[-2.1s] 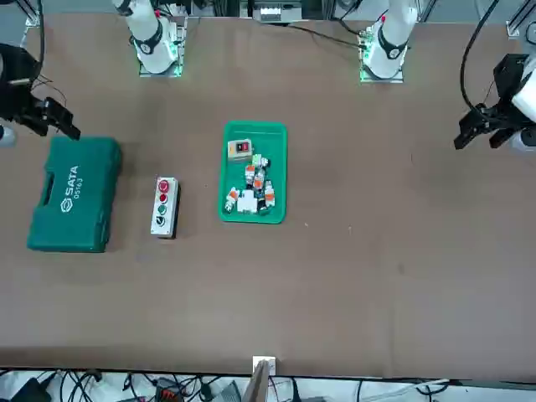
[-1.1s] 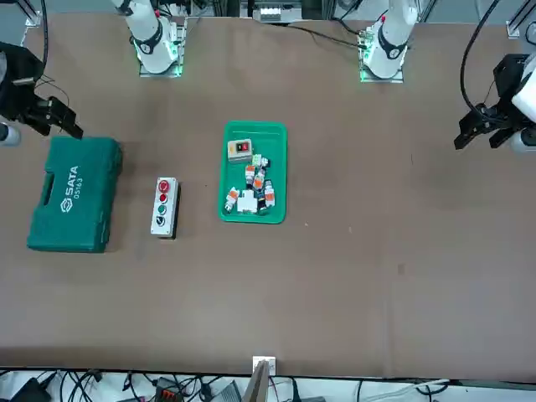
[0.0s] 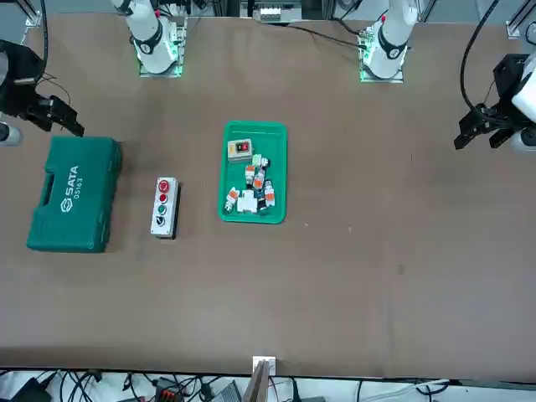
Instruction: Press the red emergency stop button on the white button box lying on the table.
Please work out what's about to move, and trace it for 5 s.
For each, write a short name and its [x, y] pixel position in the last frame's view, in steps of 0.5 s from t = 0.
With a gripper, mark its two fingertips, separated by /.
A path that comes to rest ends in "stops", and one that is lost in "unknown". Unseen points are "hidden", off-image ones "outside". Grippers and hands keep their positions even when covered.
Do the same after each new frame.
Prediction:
left gripper: [80, 136]/[83, 132] [80, 138]/[83, 135] [82, 139]/[85, 136] [110, 147]/[112, 144] [134, 158]/[136, 154] [146, 176]/[148, 172] [154, 183]/[156, 180] [157, 182]/[159, 178] [161, 182]/[162, 179] [163, 185]/[165, 181] [164, 186]/[166, 183]

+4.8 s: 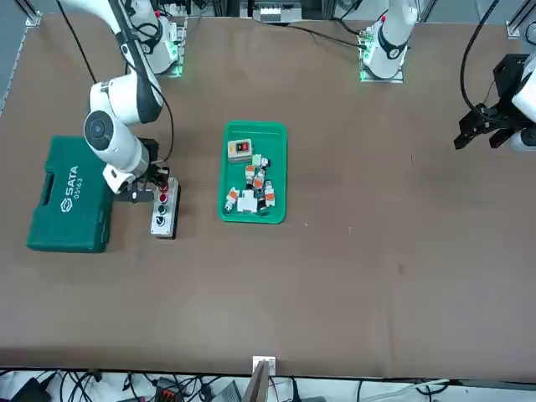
left gripper: [164, 186]/[166, 183] [165, 186]/[166, 183] [165, 187]/[167, 184] [165, 188]/[167, 185] [166, 189]/[167, 186] [161, 184]/[162, 181] [151, 175]/[152, 171] [138, 163]/[140, 159] [101, 155]/[104, 151] [70, 154]/[72, 151] [76, 132]/[79, 129]

